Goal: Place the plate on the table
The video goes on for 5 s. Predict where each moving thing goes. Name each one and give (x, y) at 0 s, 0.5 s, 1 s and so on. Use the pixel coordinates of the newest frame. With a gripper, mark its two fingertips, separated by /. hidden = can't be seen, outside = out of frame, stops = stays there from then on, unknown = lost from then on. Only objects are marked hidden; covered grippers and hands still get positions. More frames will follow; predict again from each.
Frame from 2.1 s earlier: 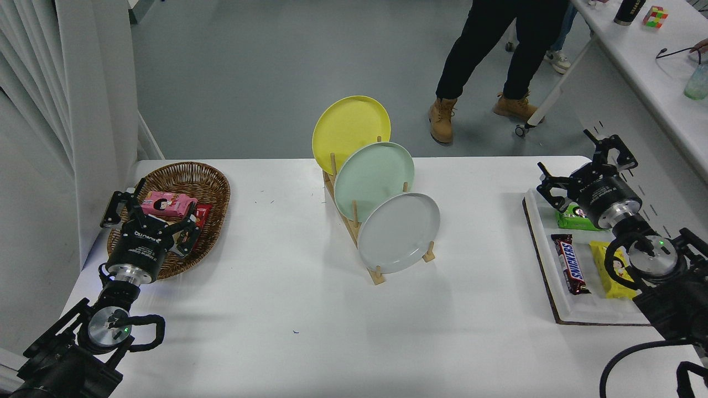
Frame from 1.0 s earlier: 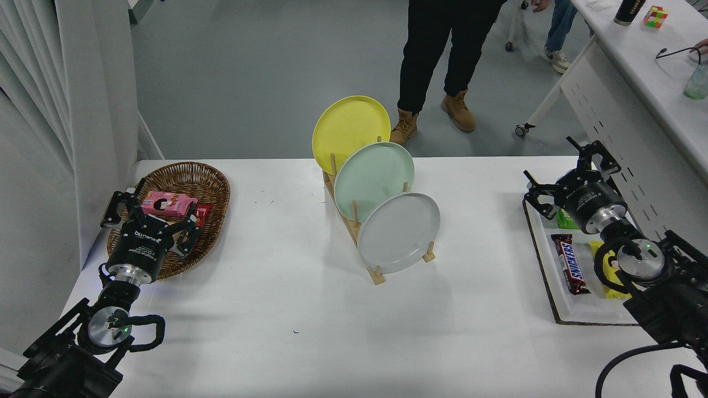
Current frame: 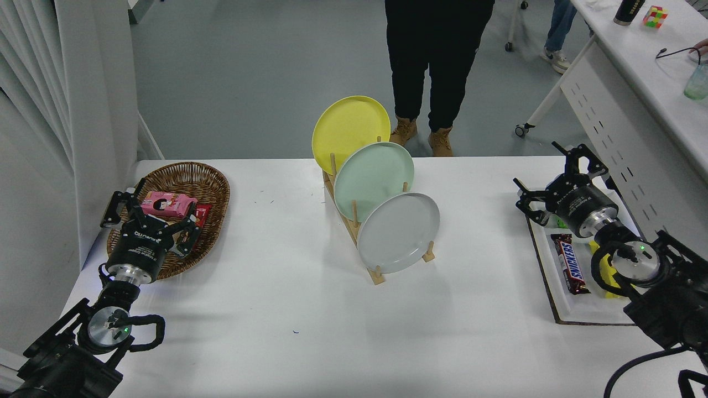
robot's right gripper: (556, 142)/(519, 175) (519, 153)/(492, 191) (485, 167)/(464, 208) (460, 173)/(444, 212) (431, 177)/(417, 216) (417, 172)/(404, 210) (409, 174)/(398, 208) (405, 176)/(396, 207) (406, 174)/(396, 204) stops

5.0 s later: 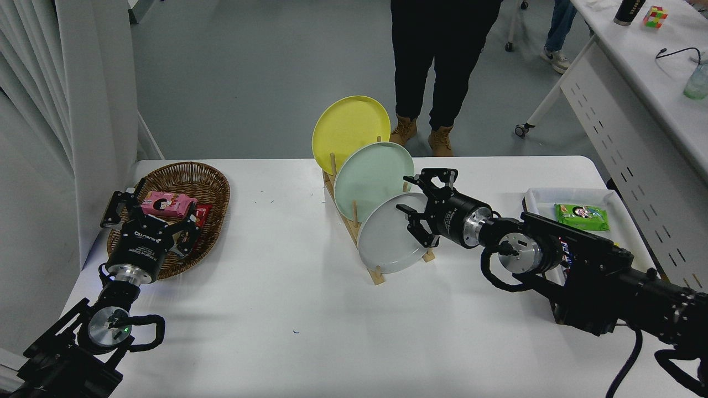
robot's right gripper: (406, 176)/(399, 201) (406, 177)/(400, 198) (405, 177)/(401, 196) (406, 180)/(402, 197) (407, 180)/(403, 196) (406, 181)/(404, 194) (407, 183)/(404, 194) (406, 184)/(404, 193) (406, 184)/(404, 192) stops

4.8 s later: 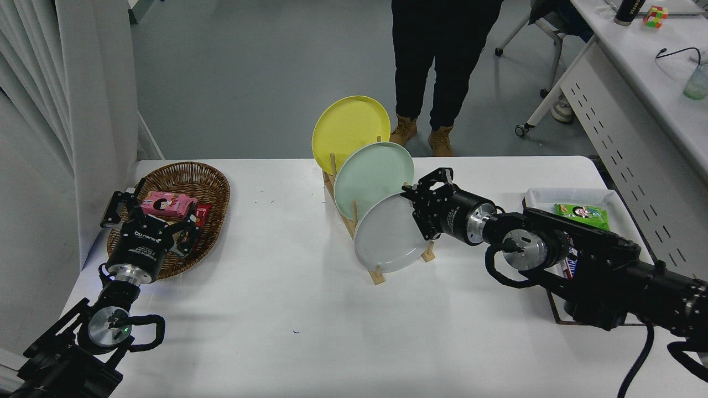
grey plate: (395, 232) (391, 228) (391, 225) (392, 222) (388, 204) (385, 196) (376, 217) (361, 258) (353, 308) (357, 341) (359, 345)
robot's right gripper: (404, 186)/(404, 188) (404, 185)/(403, 186) (405, 181)/(405, 182) (408, 179)/(408, 179) (406, 158)/(406, 158) (405, 147)/(405, 147) (391, 166)/(391, 166) (376, 210)/(376, 210) (376, 260)/(376, 260) (383, 293)/(383, 293) (389, 301)/(389, 301)

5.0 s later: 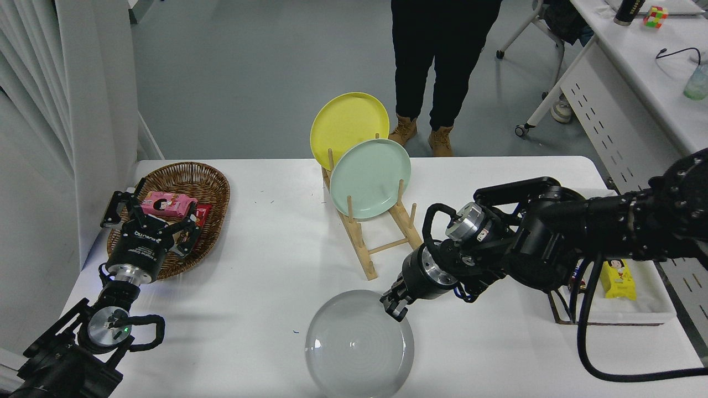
robot's right gripper: (389, 301)/(389, 301) (391, 305)/(391, 305) (392, 307)/(392, 307) (389, 305)/(389, 305) (391, 303)/(388, 308) (396, 281)/(378, 319) (374, 253)/(362, 297) (335, 227)/(337, 276) (340, 169)/(332, 219) (406, 114)/(377, 160) (484, 118)/(449, 155)

